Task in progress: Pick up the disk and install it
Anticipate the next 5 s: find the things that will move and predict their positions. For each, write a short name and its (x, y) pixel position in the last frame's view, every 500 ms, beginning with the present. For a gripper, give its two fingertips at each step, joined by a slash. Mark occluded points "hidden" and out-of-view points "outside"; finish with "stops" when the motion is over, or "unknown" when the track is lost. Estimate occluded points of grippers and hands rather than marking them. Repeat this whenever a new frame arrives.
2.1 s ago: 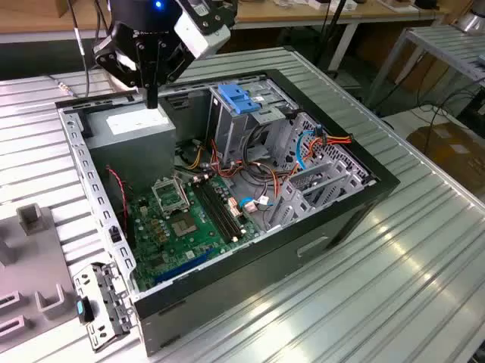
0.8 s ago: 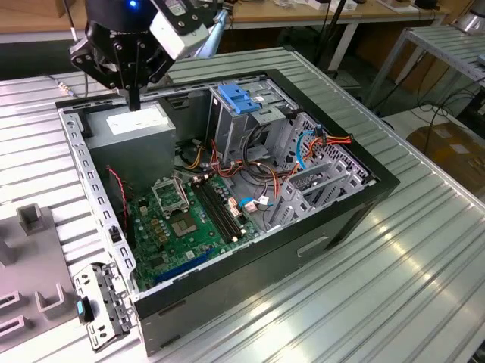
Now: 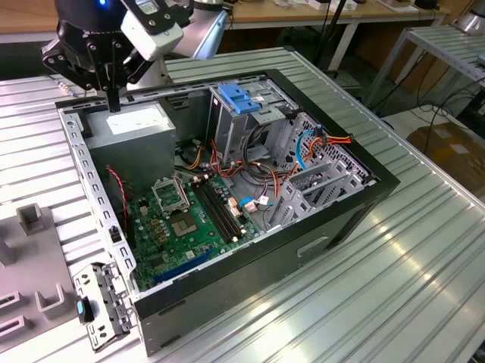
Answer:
gripper: (115, 111)/(114, 111) (106, 112)/(105, 112) (97, 112)/(97, 112) (90, 113)/(89, 113) (84, 114)/(83, 114) (76, 115)/(76, 115) (68, 116)/(67, 117) (61, 117)/(60, 117) (52, 119)/(52, 119) (43, 120)/(43, 120) (34, 121)/(33, 121)

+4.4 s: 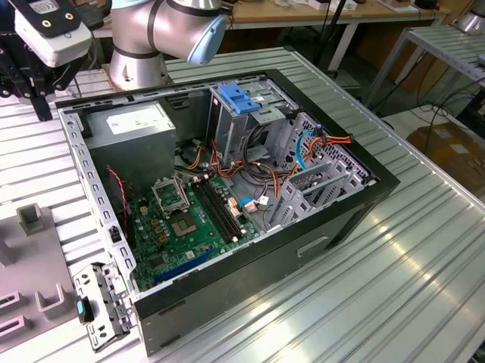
gripper: (45, 120)/(44, 120) (35, 121)/(35, 121) (16, 122)/(16, 122) outside outside outside outside outside outside outside outside

